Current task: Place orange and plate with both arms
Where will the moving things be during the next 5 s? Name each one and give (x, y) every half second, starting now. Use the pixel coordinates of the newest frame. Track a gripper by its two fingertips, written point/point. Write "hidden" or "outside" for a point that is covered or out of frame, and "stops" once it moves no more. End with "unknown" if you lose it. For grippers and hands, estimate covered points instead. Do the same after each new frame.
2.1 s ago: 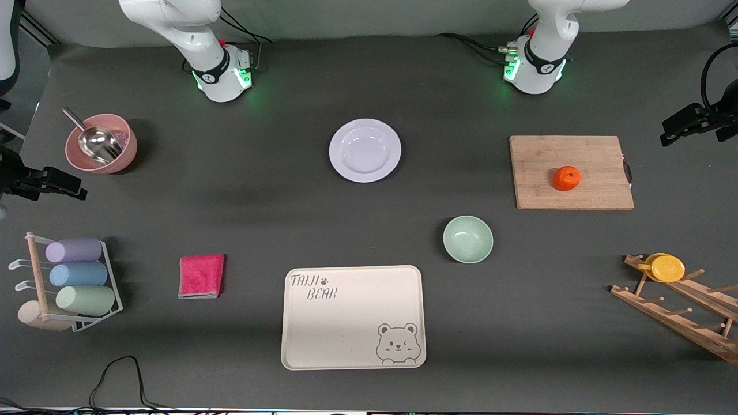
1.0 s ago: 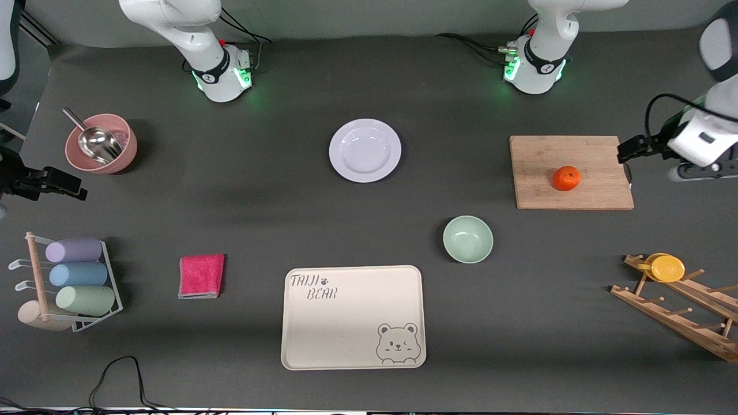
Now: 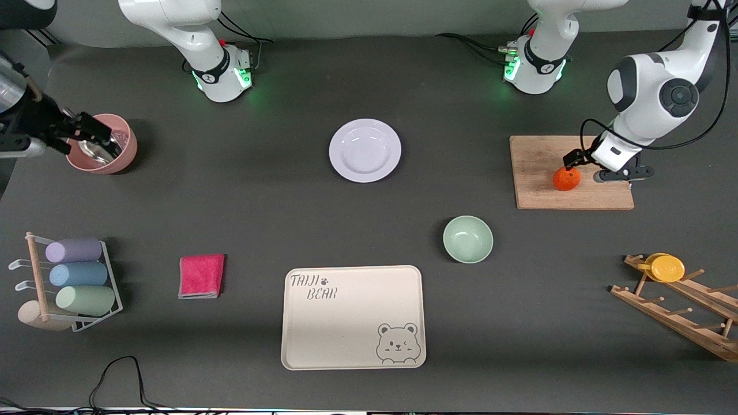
orange: (566, 178) (567, 178) (567, 178) (551, 172) (512, 158) (473, 143) (414, 127) (373, 142) (366, 156) stops
robot's left gripper: (569, 168)/(600, 165) (561, 175)/(591, 172) (559, 174)/(585, 171) (559, 174)/(579, 173) (558, 164)/(579, 162) (482, 144)/(504, 140) (397, 121)/(418, 115) (358, 140)/(378, 134) (353, 152)/(374, 147) (365, 163)/(393, 152) (454, 204)/(488, 189)
robot's right gripper: (72, 151)/(113, 150) (108, 137)/(143, 132) (163, 140)/(187, 132) (208, 150)/(222, 140) (244, 156)/(251, 142) (268, 167)/(270, 153) (282, 166)/(283, 151) (291, 161)/(290, 148) (293, 160)/(293, 150) stops

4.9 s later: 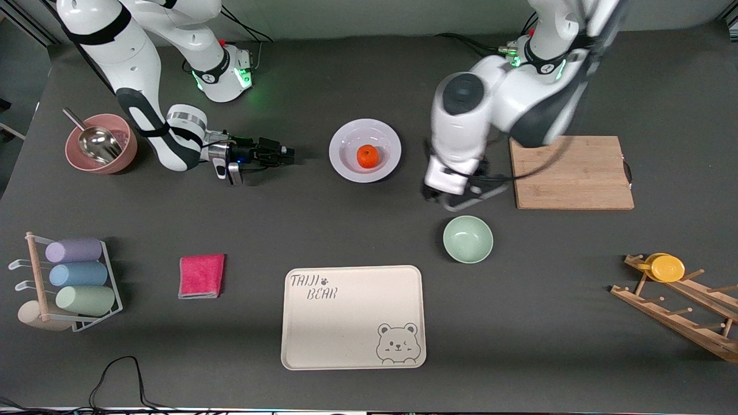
robot's left gripper: (440, 200)/(473, 186) (588, 206)/(629, 189) (675, 201)/(720, 186) (709, 172)/outside (720, 149)/outside (657, 149)/(706, 143) (633, 135)/(683, 129) (638, 136)/(688, 130) (648, 141)/(698, 134) (654, 145)/(704, 137) (663, 145)/(713, 137)
robot's right gripper: (295, 160)/(296, 153) (313, 160)/(315, 152) (325, 159)/(327, 152) (332, 161)/(334, 153) (335, 160)/(337, 154) (336, 160)/(337, 155) (338, 158)/(340, 152) (340, 155)/(340, 154) (341, 156)/(341, 155) (339, 161)/(339, 160) (324, 150)/(323, 149)

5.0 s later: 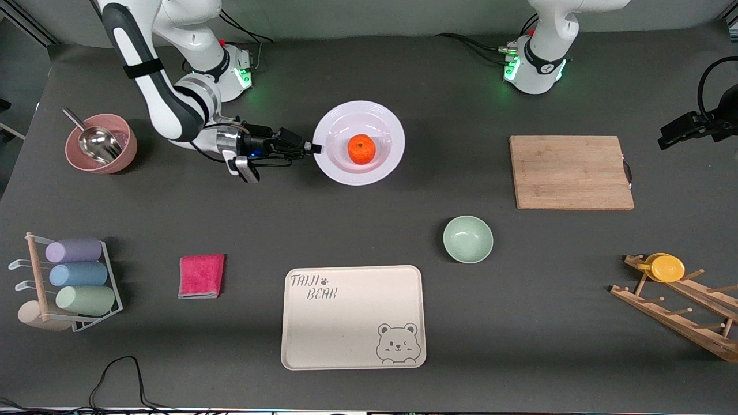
orange: (361, 149) (342, 211) (326, 271) (332, 305) (344, 317) (353, 316) (355, 318) (353, 322) stops
pale lavender plate: (359, 143) (339, 204) (322, 263) (330, 298) (342, 310) (350, 309) (352, 311) (351, 315) stops
robot's left gripper: (663, 145)/(713, 137) (662, 146)/(712, 138) (662, 146)/(712, 139) (662, 147)/(712, 139) (648, 148)/(698, 142) (634, 157)/(682, 153) (637, 161)/(684, 156) (637, 162)/(684, 157) (637, 164)/(684, 159) stops
robot's right gripper: (323, 150)/(323, 149) (294, 199)/(294, 198) (282, 275)/(282, 274) (292, 306)/(292, 306) (308, 315)/(308, 315) (317, 314)/(317, 314) (319, 315)/(319, 315) (316, 319)/(316, 319) (318, 320)/(318, 320) (316, 321)/(318, 320) (306, 323)/(309, 322)

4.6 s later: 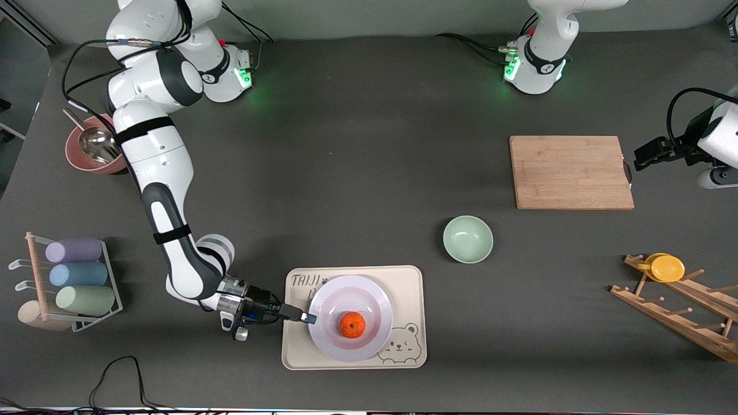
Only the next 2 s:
robot's right gripper: (315, 321)/(317, 320) (302, 324)/(305, 323) (277, 319)/(282, 320) (196, 273)/(212, 271) (98, 227)/(132, 220)

